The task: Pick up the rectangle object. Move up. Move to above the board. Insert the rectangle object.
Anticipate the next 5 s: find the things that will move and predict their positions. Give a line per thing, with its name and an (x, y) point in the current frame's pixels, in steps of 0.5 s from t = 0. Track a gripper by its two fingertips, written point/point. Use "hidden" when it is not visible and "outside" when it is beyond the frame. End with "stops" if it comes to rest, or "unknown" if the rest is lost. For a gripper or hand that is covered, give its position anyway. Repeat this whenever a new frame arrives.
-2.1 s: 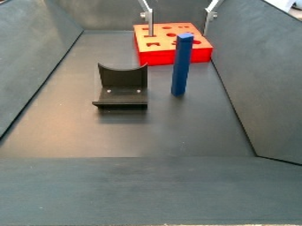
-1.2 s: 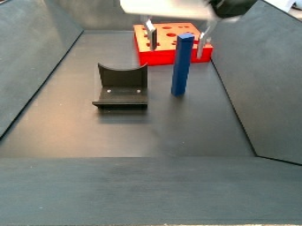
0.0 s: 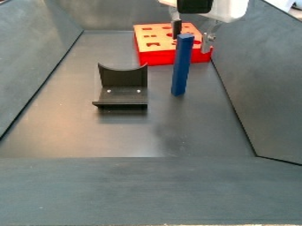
blue rectangular peg: (182, 64) (185, 66) (186, 65) (190, 64) (193, 53) (199, 35) (200, 23) (197, 13) (190, 5) (176, 0) hidden
gripper: (177, 39)/(203, 51) (183, 50)/(195, 55) (184, 49)/(196, 54) (189, 49)/(201, 55) (192, 34)/(205, 39) (199, 13)/(212, 19) outside outside outside outside outside

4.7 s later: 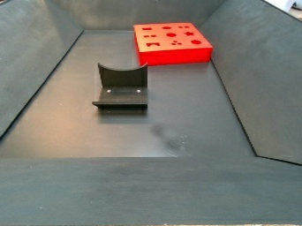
blue rectangular peg: hidden hidden hidden hidden hidden hidden (154, 3) (149, 5) (142, 8) (141, 11) (142, 12)

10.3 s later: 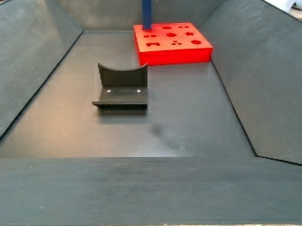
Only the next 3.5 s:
gripper: outside outside outside outside/(147, 3) (147, 3)/(148, 7) (151, 8)/(153, 12) stops

